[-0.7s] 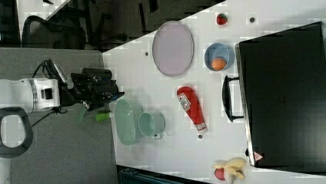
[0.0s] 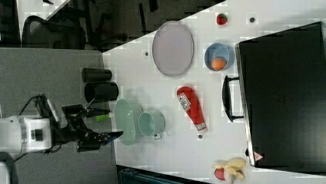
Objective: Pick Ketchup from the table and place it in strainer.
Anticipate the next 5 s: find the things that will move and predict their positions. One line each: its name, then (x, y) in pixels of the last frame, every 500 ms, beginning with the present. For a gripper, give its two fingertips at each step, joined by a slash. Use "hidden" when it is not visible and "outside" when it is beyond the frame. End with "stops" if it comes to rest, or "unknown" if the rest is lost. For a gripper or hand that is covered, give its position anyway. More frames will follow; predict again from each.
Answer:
red ketchup bottle: (192, 108) (192, 108) (192, 108) (192, 108) (188, 105) (184, 103) (176, 101) (133, 101) (110, 110) (107, 120) (119, 121)
black robot gripper: (123, 133)/(111, 111) (145, 123)/(135, 108) (167, 112)/(160, 105) (184, 101)/(178, 99) (187, 102)/(180, 100) (189, 103)/(182, 101) (189, 104)/(181, 102) (147, 103)/(137, 104) (123, 113)/(114, 113) (116, 122)/(108, 122) (121, 123)/(115, 123)

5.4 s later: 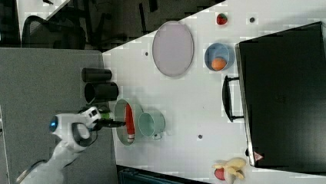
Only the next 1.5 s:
black robot gripper: (125, 124)/(120, 124) (115, 119)/(108, 112) (105, 115)/(95, 101) (99, 112)/(88, 95)

